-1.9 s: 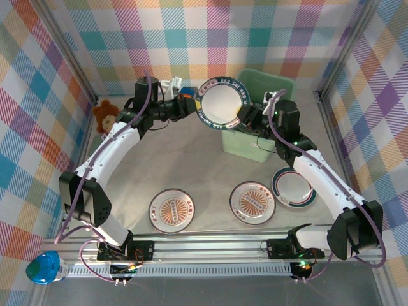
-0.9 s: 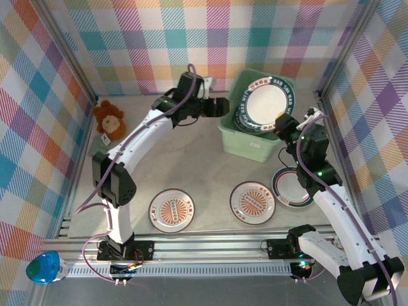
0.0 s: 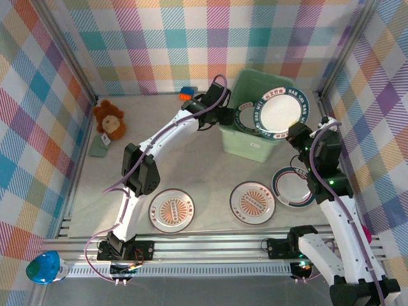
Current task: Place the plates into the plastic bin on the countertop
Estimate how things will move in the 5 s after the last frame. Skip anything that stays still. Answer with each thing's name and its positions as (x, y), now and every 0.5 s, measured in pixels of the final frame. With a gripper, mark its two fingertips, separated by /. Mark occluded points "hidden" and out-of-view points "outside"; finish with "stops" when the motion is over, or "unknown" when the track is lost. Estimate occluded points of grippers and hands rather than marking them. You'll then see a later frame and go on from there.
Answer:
green-rimmed lettered plate: (281, 113) (280, 114) (278, 116) (272, 118) (263, 120) (253, 116) (238, 115) (223, 115) (217, 118) (217, 125) (217, 130)
green-rimmed lettered plate: (253, 119) (246, 122) (239, 125) (228, 130) (218, 133) stops
green plastic bin: (256, 115) (250, 118) (244, 122) (232, 127) (222, 130) stops
robot's left gripper: (220, 115)/(230, 117) (221, 117)/(225, 117) (215, 122)/(218, 122) (194, 137)/(197, 137) (187, 145)/(192, 144) (181, 144)/(196, 141) (170, 131)/(185, 127) (167, 120)/(180, 115) (164, 120)/(177, 114) stops
robot's right gripper: (295, 124)/(296, 124) (295, 126)/(296, 127) (294, 127)/(295, 127) (286, 128)/(286, 128) (279, 128)/(279, 129) (269, 124)/(270, 124) (253, 115)/(254, 116) (233, 122)/(233, 123) (226, 125)/(226, 125) (225, 131)/(225, 132) (224, 134)/(224, 134)

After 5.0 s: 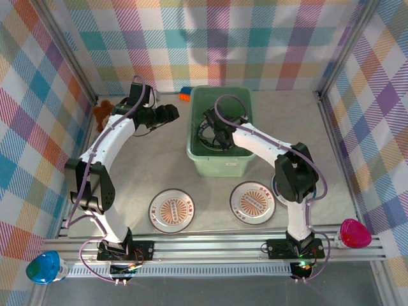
robot's left gripper: (163, 122)/(176, 116) (162, 123)/(175, 117) (162, 126)/(174, 120) (162, 128)/(174, 121) (161, 132)/(174, 125) (152, 144)/(166, 139) (144, 177)/(159, 173) (144, 197)/(160, 192) (142, 212)/(158, 206) (148, 213)/(163, 207) (153, 210)/(161, 207)
robot's right gripper: (224, 134)/(224, 134) (221, 133)/(223, 136) (216, 128)/(225, 144) (212, 121)/(223, 139) (211, 125)/(223, 143) (212, 124)/(227, 140) (216, 127)/(232, 142) (211, 130)/(228, 142) stops

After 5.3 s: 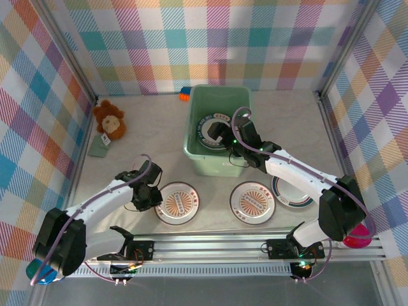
orange sunburst plate: (177, 203) (177, 203) (176, 203) (175, 203) (175, 197) (168, 184) (155, 164) (149, 134) (158, 108) (171, 99) (181, 102)
robot's left gripper: (152, 205)/(156, 204) (146, 201)/(157, 196) (152, 211)/(164, 207) (156, 208)/(161, 206) (153, 201)/(155, 200) (148, 186)/(148, 186) (136, 168)/(136, 168) (127, 139)/(127, 139) (135, 109)/(135, 109) (149, 105)/(149, 105) (158, 107)/(158, 107)
robot's right gripper: (212, 131)/(228, 143) (212, 132)/(228, 144) (212, 132)/(228, 144) (212, 132)/(229, 144) (212, 132)/(228, 144) (212, 132)/(229, 145) (211, 134)/(228, 146) (203, 123)/(220, 132) (197, 118)/(211, 127) (192, 110)/(202, 119) (196, 110)/(198, 112)

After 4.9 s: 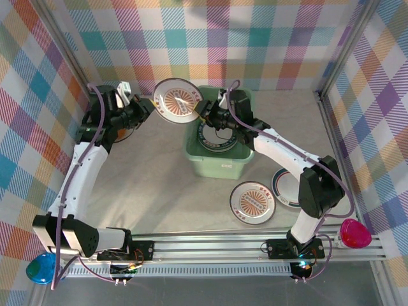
green plastic bin: (219, 131) (219, 131) (219, 131) (220, 131) (224, 130) (228, 129) stops
orange sunburst plate: (178, 101) (194, 108) (221, 105) (226, 112) (228, 118) (227, 123) (225, 127) (223, 130) stops
robot's left gripper: (156, 105)/(156, 105) (166, 110)/(173, 103) (165, 118)/(174, 112) (185, 140)/(193, 135) (200, 145)/(209, 141) (177, 128)/(187, 124) (173, 129)/(182, 125) (174, 131)/(183, 126) (174, 131)/(183, 126) (174, 134)/(183, 130) (173, 136)/(182, 131)
robot's right gripper: (194, 108)/(197, 111) (210, 114)/(211, 115) (233, 115)/(233, 116) (236, 121)/(237, 122) (235, 126)/(236, 127) (232, 130)/(233, 131) (229, 131)/(230, 132) (227, 128)/(231, 143) (224, 118)/(231, 138) (224, 126)/(233, 145) (222, 120)/(233, 138)

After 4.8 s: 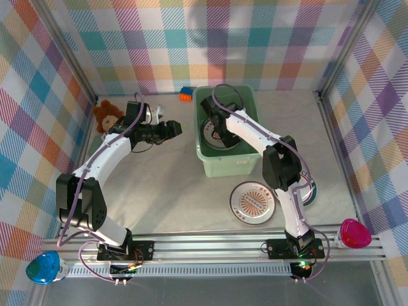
orange sunburst plate: (252, 203) (252, 203) (252, 203) (252, 203) (252, 203) (252, 203) (252, 203) (252, 203) (253, 203) (250, 199) (260, 189)
robot's left gripper: (173, 136)/(182, 131) (173, 136)/(182, 131) (175, 138)/(185, 134) (179, 148)/(189, 144) (190, 184)/(200, 180) (217, 197)/(227, 192) (228, 202)/(239, 198) (231, 203)/(242, 200) (232, 204)/(235, 203) (231, 198)/(232, 198) (237, 183)/(237, 183)
robot's right gripper: (222, 121)/(232, 139) (219, 118)/(233, 135) (217, 118)/(238, 130) (256, 137)/(275, 145) (242, 140)/(261, 144) (237, 137)/(255, 140) (242, 142)/(260, 145) (243, 143)/(261, 145) (242, 144)/(261, 146) (246, 147)/(264, 150) (259, 147)/(278, 151)

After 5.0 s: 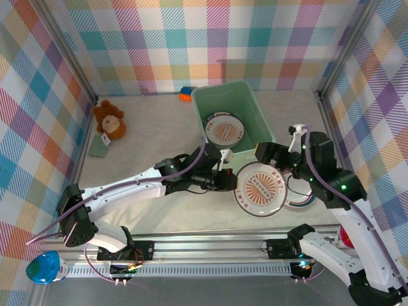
orange sunburst plate: (260, 189) (247, 136) (248, 116) (244, 109) (236, 112) (227, 117) (224, 125) stops
robot's left gripper: (237, 184)/(237, 184) (222, 138)/(222, 138) (226, 118)/(226, 118) (221, 116)/(226, 112) (193, 106)/(209, 96) (179, 107)/(195, 97) (177, 112)/(193, 102) (177, 115)/(193, 105) (178, 115)/(193, 106) (179, 119)/(194, 109) (181, 124)/(195, 115)
robot's right gripper: (258, 147)/(278, 152) (265, 144)/(284, 147) (256, 127)/(267, 132) (258, 117)/(258, 117) (251, 118)/(252, 119) (237, 119)/(237, 120) (233, 130)/(234, 131) (231, 130)/(232, 131) (226, 128)/(234, 145) (225, 122)/(235, 141) (225, 122)/(241, 138)

